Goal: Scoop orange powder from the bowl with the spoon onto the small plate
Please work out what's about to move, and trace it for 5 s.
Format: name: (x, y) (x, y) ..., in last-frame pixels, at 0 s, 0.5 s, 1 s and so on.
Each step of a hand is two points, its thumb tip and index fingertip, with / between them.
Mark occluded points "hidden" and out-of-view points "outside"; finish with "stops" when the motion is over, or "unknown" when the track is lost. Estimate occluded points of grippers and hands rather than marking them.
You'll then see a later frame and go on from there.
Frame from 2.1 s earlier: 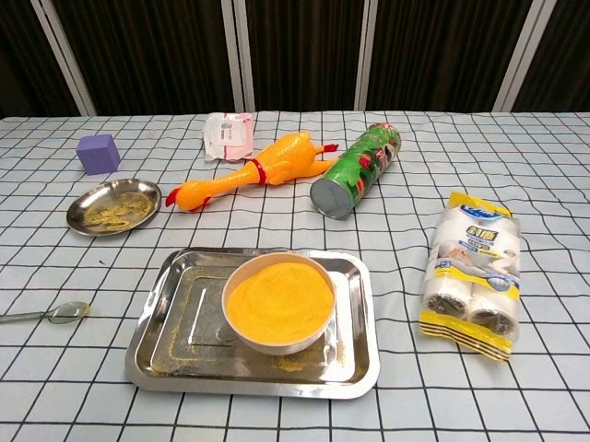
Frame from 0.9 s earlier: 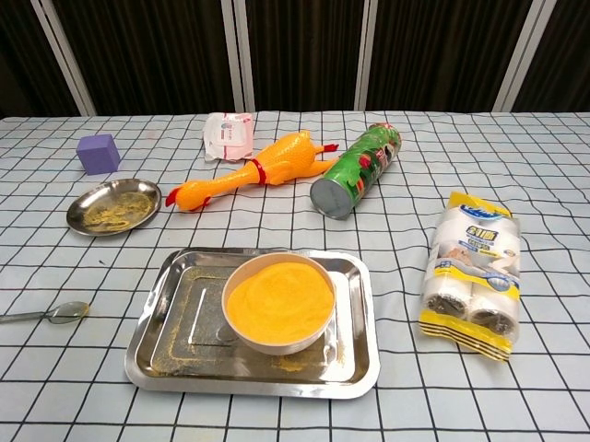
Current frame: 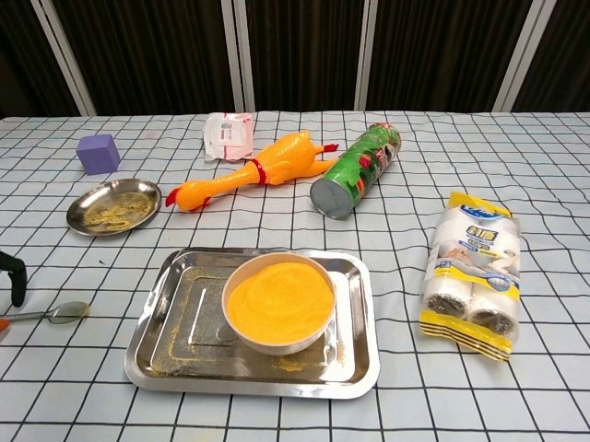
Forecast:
clear plastic spoon: (44, 315) (44, 315) (47, 303) (63, 273) (138, 218) (241, 244) (262, 272) (263, 279) stops
silver robot hand: (6, 323)/(18, 304) (6, 326)/(17, 310) (12, 312)/(20, 300) (32, 278)/(41, 267) (110, 220)/(120, 210) (208, 238)/(218, 230) (225, 262)/(238, 245) (219, 267)/(237, 236) (217, 267)/(234, 241) (223, 271)/(236, 252) (227, 274)/(239, 258)

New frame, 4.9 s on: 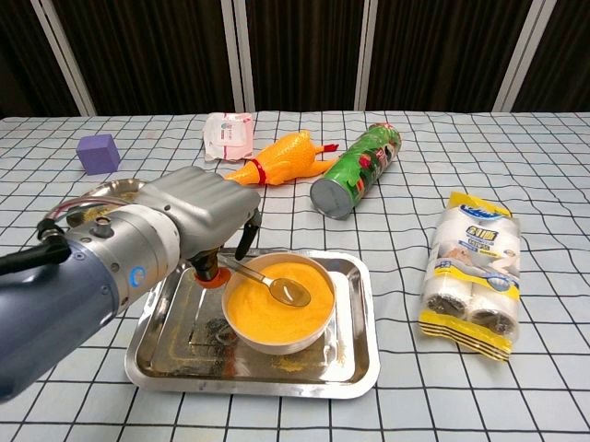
clear plastic spoon: (263, 279) (269, 281) (274, 256) (285, 241) (286, 228) (279, 228) (286, 246) (289, 243) (286, 238) (295, 251) (281, 248)
silver robot hand: (226, 274)/(238, 258) (232, 271)/(242, 261) (240, 238)/(250, 230) (265, 221)/(277, 212) (275, 207)/(289, 198) (268, 208)/(281, 199) (275, 228)/(289, 218) (276, 221)/(289, 212) (275, 220)/(289, 211) (284, 232)/(298, 223) (269, 227)/(282, 218)

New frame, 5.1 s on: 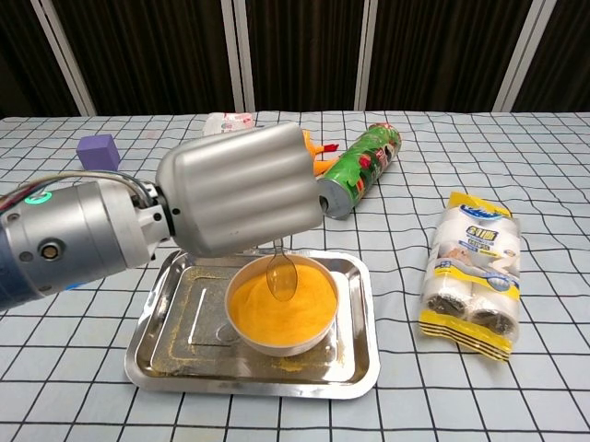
clear plastic spoon: (278, 247) (280, 257) (275, 264) (271, 235) (293, 254) (293, 264) (275, 249) (272, 237) (272, 235) (273, 232) (284, 256)
silver robot hand: (265, 226)/(279, 216) (267, 236)/(281, 226) (262, 244)/(276, 235) (258, 215)/(272, 206) (279, 232)/(293, 223) (280, 244)/(294, 235) (262, 231)/(276, 222) (257, 217)/(271, 207) (259, 216)/(273, 207) (262, 216)/(276, 206) (273, 243)/(287, 234)

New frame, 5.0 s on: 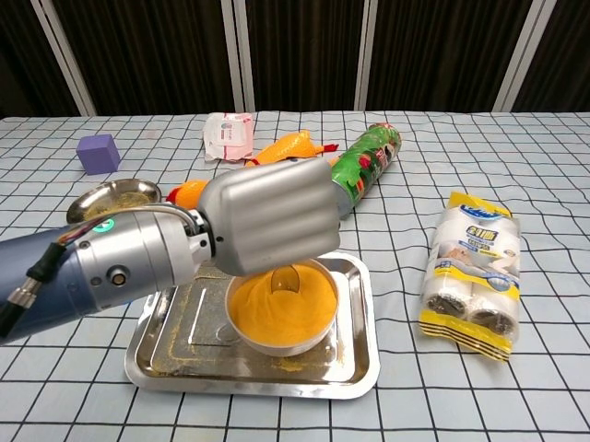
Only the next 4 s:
clear plastic spoon: (282, 256) (292, 247) (284, 234) (280, 237) (264, 228) (200, 177) (83, 179) (55, 187) (76, 216)
silver robot hand: (271, 242)/(285, 233) (282, 233)/(295, 224) (275, 219)/(289, 210) (273, 225)/(288, 216) (256, 213)/(270, 205) (174, 156)/(188, 147) (54, 174)/(61, 165) (23, 189)/(25, 178) (42, 212)/(39, 199)

